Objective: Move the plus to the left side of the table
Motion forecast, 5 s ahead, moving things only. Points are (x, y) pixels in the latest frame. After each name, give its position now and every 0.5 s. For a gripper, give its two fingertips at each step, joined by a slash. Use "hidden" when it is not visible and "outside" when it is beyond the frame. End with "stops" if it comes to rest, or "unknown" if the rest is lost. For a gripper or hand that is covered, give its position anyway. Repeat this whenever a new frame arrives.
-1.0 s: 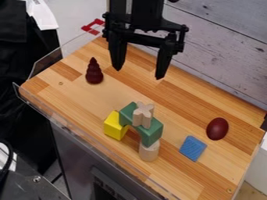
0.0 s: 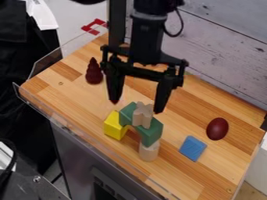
wooden plus-shaped block: (144, 115) (144, 115) (144, 115) (141, 109) (143, 78) (123, 56) (125, 68) (128, 78) (131, 81) (134, 85) (135, 86)
black robot gripper: (115, 103)/(157, 113) (117, 113)/(158, 123) (121, 120)/(156, 128) (126, 115)/(151, 121) (129, 83)/(153, 89) (110, 61)/(131, 65) (113, 72)/(132, 76) (116, 80)/(134, 85) (118, 81)/(141, 86) (120, 82)/(148, 88) (126, 58)/(160, 68)

